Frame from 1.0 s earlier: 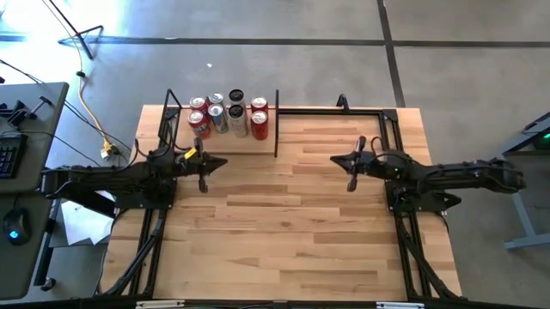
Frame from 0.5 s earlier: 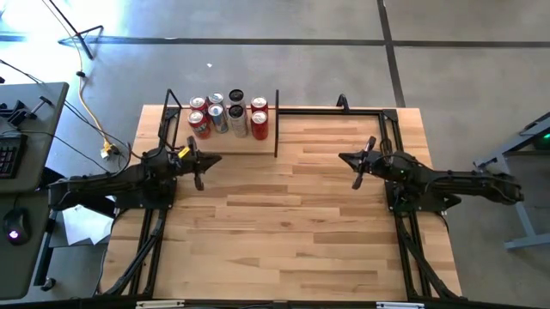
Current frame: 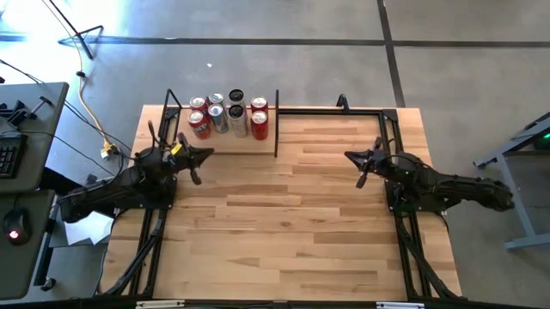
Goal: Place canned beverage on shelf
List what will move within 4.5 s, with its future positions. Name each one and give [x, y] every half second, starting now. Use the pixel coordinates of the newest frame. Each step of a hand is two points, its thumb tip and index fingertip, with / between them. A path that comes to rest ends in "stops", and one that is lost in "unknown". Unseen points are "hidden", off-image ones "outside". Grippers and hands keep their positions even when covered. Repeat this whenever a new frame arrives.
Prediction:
human hand: outside outside outside outside outside [28, 254]/[17, 232] [32, 242]/[21, 220] [28, 239]/[20, 220] stops

